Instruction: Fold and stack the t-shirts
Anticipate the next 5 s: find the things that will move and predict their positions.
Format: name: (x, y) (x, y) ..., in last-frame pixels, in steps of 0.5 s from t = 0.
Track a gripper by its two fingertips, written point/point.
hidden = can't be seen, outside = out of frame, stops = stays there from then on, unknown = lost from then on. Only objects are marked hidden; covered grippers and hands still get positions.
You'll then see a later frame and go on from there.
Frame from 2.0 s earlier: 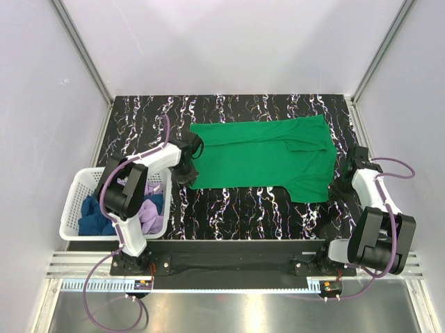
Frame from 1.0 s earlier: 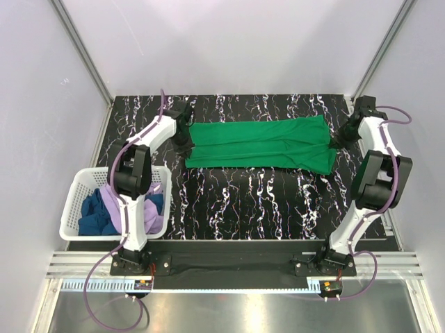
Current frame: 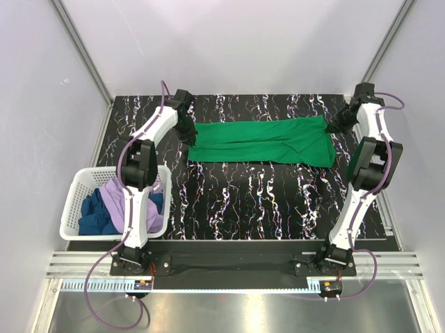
robot's left gripper: (193, 145)/(194, 145) (192, 144)/(194, 144) (189, 140)/(196, 137) (187, 137)/(201, 134) (201, 148)/(212, 146) (198, 156)/(209, 153) (196, 161)/(206, 159) stops
robot's right gripper: (326, 131)/(326, 131) (323, 131)/(323, 131) (319, 127)/(320, 128) (315, 110)/(321, 120) (317, 117)/(323, 126) (311, 126)/(317, 132) (316, 122)/(316, 122) (303, 119)/(303, 119) (302, 116)/(302, 116) (302, 107)/(302, 107) (299, 111)/(305, 117)

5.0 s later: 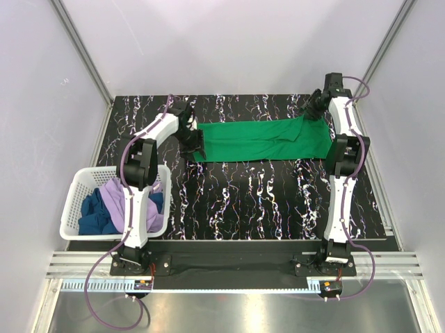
robot's left gripper: (195, 162)/(205, 159) (194, 162)/(204, 159) (194, 162)/(204, 159) (193, 163)/(202, 161) (193, 167)/(205, 162) (195, 163)/(206, 159) (195, 163)/(206, 159) (194, 163)/(206, 159) (181, 160)/(197, 156) (179, 154)/(196, 151) (172, 157)/(189, 154)
robot's right gripper: (299, 111)/(305, 117) (316, 132)/(323, 139) (321, 142)/(321, 142) (328, 151)/(330, 153) (304, 127)/(313, 136) (292, 136)/(298, 144) (279, 122)/(284, 129) (283, 119)/(289, 126) (298, 135)/(312, 146) (265, 117)/(280, 129) (219, 137)/(225, 138)

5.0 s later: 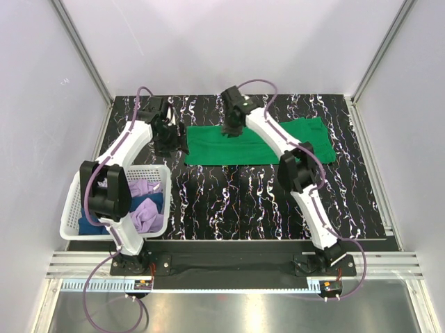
green t-shirt: (261, 144) (261, 144) (261, 144) (262, 144) (264, 148) (263, 162) (263, 167) (260, 170) (254, 156) stops
robot's left gripper: (172, 157)/(189, 154) (186, 153)/(200, 149) (181, 152)/(195, 148) (185, 157)/(194, 155) (196, 167)/(196, 166) (221, 202)/(223, 202) (220, 203)/(240, 202) (203, 186)/(222, 183) (196, 180)/(213, 176) (204, 172)/(222, 168) (198, 176)/(214, 172)
robot's right gripper: (223, 135)/(228, 137) (231, 153)/(242, 155) (260, 158)/(271, 162) (265, 153)/(275, 157) (273, 150)/(281, 154) (293, 153)/(301, 158) (298, 137)/(309, 142) (290, 134)/(306, 142) (265, 116)/(283, 119) (259, 101)/(280, 108) (257, 184)/(271, 194)

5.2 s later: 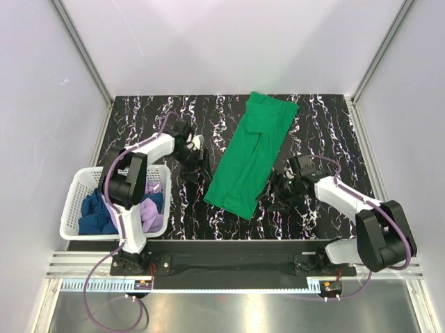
green t-shirt: (252, 155) (252, 155) (252, 155) (252, 155) (255, 160) (258, 166) (257, 166) (257, 166) (257, 166) (257, 163) (258, 154)
robot's left gripper: (198, 183)/(212, 180) (201, 195)/(211, 192) (200, 204)/(209, 201) (203, 205)/(205, 204) (212, 220)/(212, 220) (210, 231)/(224, 230) (211, 219)/(226, 217) (219, 222)/(226, 221) (223, 223)/(224, 223) (219, 226)/(219, 226) (235, 162)/(235, 162)
robot's right gripper: (255, 200)/(267, 210) (249, 207)/(257, 215) (245, 210)/(252, 217) (247, 213)/(249, 215) (264, 224)/(264, 224) (267, 229)/(274, 235) (266, 229)/(273, 236) (264, 228)/(270, 234) (266, 229)/(268, 232) (270, 227)/(270, 227) (278, 183)/(278, 183)

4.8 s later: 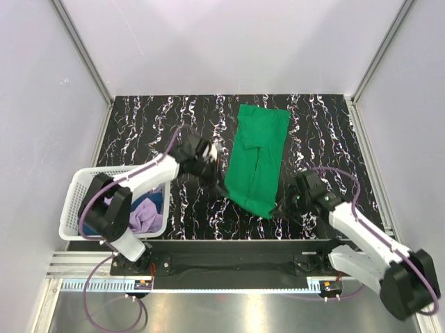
green t-shirt: (258, 160) (258, 149) stops
robot's left gripper: (227, 192)/(227, 192) (239, 157)/(239, 157) (238, 147)/(238, 147) (233, 148)/(241, 143) (225, 154)/(234, 150) (234, 177)/(241, 174) (231, 174)/(240, 171) (241, 150)/(245, 146) (232, 152)/(241, 146) (231, 174)/(236, 172) (227, 178)/(234, 175)
robot's right gripper: (270, 213)/(270, 213) (276, 165)/(276, 165) (277, 159)/(277, 159) (277, 153)/(280, 156) (269, 151)/(277, 155) (259, 149)/(262, 151) (268, 137)/(274, 140) (275, 152)/(278, 153) (271, 147)/(275, 150) (258, 186)/(258, 186) (266, 168)/(266, 168)

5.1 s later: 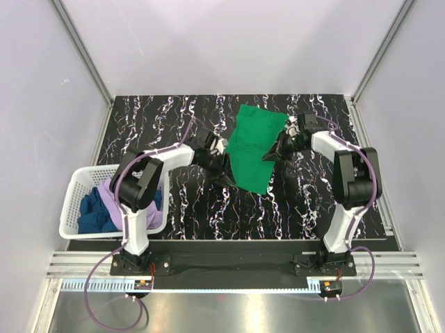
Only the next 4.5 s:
green t-shirt: (255, 149) (256, 159) (256, 159) (256, 159) (256, 159) (255, 159) (252, 160) stops
robot's left gripper: (228, 185)/(235, 183) (227, 206)/(233, 204) (240, 165)/(244, 164) (249, 160)/(249, 160) (252, 149)/(254, 147) (247, 135)/(248, 133) (235, 137)/(245, 132) (206, 144)/(224, 142) (205, 202)/(221, 198) (209, 199)/(221, 192)
robot's right gripper: (262, 160)/(263, 160) (261, 189)/(262, 190) (266, 161)/(267, 162) (266, 162)/(266, 162) (273, 142)/(273, 142) (272, 140)/(272, 140) (277, 128)/(278, 129) (270, 165)/(281, 171) (269, 193)/(278, 202) (268, 197)/(276, 205)

